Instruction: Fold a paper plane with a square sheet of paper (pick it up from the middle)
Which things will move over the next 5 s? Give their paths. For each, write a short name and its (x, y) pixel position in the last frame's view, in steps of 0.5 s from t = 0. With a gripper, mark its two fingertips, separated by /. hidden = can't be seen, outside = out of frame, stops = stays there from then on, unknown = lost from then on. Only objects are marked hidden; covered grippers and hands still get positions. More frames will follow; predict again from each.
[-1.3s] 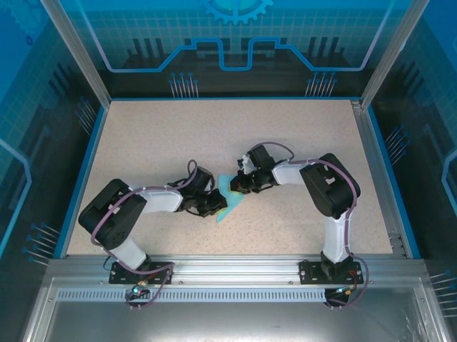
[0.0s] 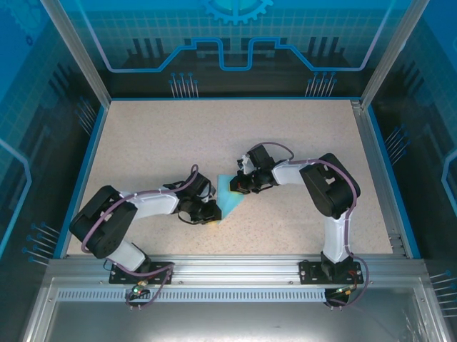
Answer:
robot's left gripper: (217, 222)/(220, 221) (210, 231)/(213, 230) (222, 208)/(225, 206) (226, 207)/(226, 207) (226, 207)/(226, 207) (227, 206)/(227, 206) (226, 206)/(227, 205) (225, 197)/(231, 195) (216, 195)/(223, 193) stops
robot's right gripper: (230, 191)/(231, 191) (230, 191)/(231, 191) (230, 191)/(231, 191) (230, 190)/(231, 190) (227, 192)/(227, 192) (238, 177)/(238, 177) (246, 161)/(249, 162) (248, 181)/(253, 184) (246, 188)/(252, 192) (242, 192)/(248, 195) (239, 196)/(246, 199)

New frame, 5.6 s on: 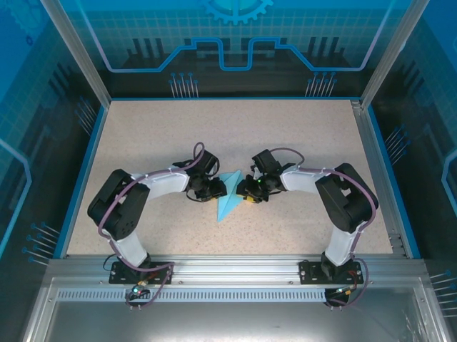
light blue folded paper: (229, 192) (229, 192) (229, 192) (228, 192) (228, 192) (234, 181) (248, 164) (253, 176) (239, 187) (236, 188) (236, 189)
robot's left gripper: (217, 197)/(223, 195) (217, 198)/(222, 196) (217, 198)/(221, 197) (217, 198)/(221, 196) (217, 198)/(221, 196) (215, 196)/(219, 194) (199, 186)/(206, 183) (180, 188)/(189, 182) (176, 191)/(185, 185) (188, 193)/(198, 187) (198, 193)/(208, 188)
robot's right gripper: (238, 195)/(245, 198) (239, 194)/(245, 197) (233, 190)/(241, 194) (229, 184)/(237, 188) (226, 186)/(232, 189) (227, 187)/(228, 187) (245, 161)/(246, 161) (254, 168)/(256, 167) (219, 185)/(236, 179) (239, 180)/(242, 181) (238, 185)/(241, 187)

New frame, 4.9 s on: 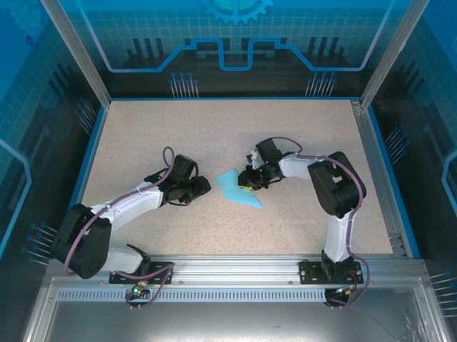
robot's left gripper: (197, 194)/(207, 188) (204, 192)/(213, 187) (211, 191)/(220, 185) (213, 192)/(223, 186) (216, 192)/(226, 185) (220, 190)/(229, 184) (222, 188)/(229, 182) (223, 185)/(230, 179) (225, 183)/(230, 178) (227, 182)/(227, 182) (226, 182)/(226, 182)

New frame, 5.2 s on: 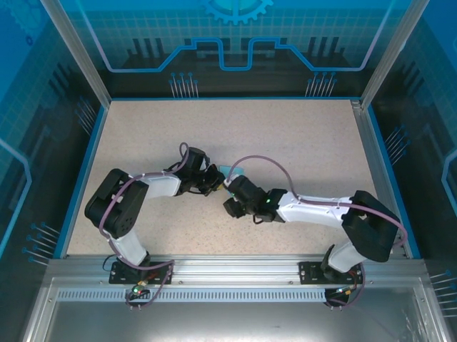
robot's left gripper: (226, 182)/(226, 182) (225, 183)/(225, 183) (225, 184)/(225, 184) (221, 183)/(227, 177) (221, 181)/(225, 178) (220, 185)/(225, 180) (223, 181)/(223, 181) (222, 182)/(224, 179) (213, 178)/(220, 170) (215, 182)/(224, 172) (222, 178)/(226, 174)
robot's right gripper: (229, 203)/(237, 198) (234, 204)/(240, 199) (237, 200)/(240, 198) (238, 199)/(238, 199) (238, 201)/(239, 200) (238, 201)/(238, 200) (237, 203)/(240, 200) (238, 202)/(238, 202) (244, 200)/(244, 200) (241, 200)/(241, 200) (239, 203)/(240, 202)

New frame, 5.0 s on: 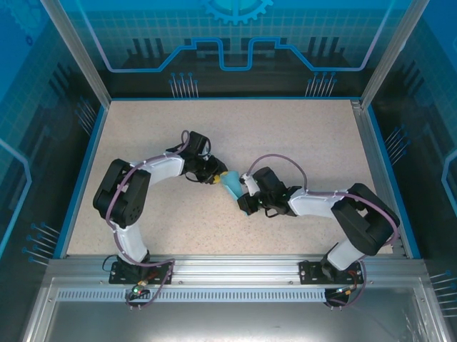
robot's right gripper: (239, 203)/(240, 202) (240, 206)/(244, 204) (243, 210)/(247, 207) (246, 210)/(248, 209) (245, 211)/(247, 210) (245, 213)/(248, 212) (244, 215)/(246, 214) (242, 208)/(250, 204) (231, 211)/(240, 203) (235, 205)/(238, 203) (238, 202)/(238, 202)

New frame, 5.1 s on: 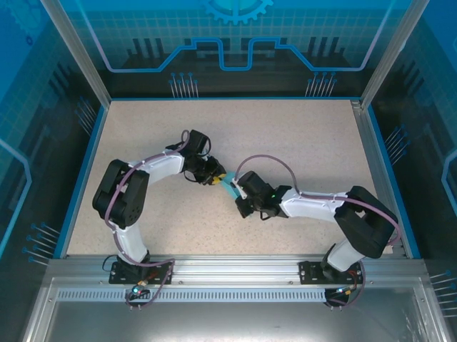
robot's left gripper: (221, 180)/(224, 177) (215, 178)/(224, 170) (215, 179)/(224, 171) (220, 181)/(229, 173) (216, 187)/(226, 179) (220, 185)/(223, 182) (221, 184)/(222, 183) (222, 183)/(222, 183) (221, 183)/(223, 182) (210, 177)/(219, 170) (209, 183)/(216, 178)
robot's right gripper: (240, 202)/(240, 202) (238, 202)/(238, 202) (238, 204)/(238, 204) (239, 205)/(240, 205) (237, 206)/(237, 206) (235, 206)/(236, 205) (230, 206)/(234, 202) (233, 206)/(237, 203) stops

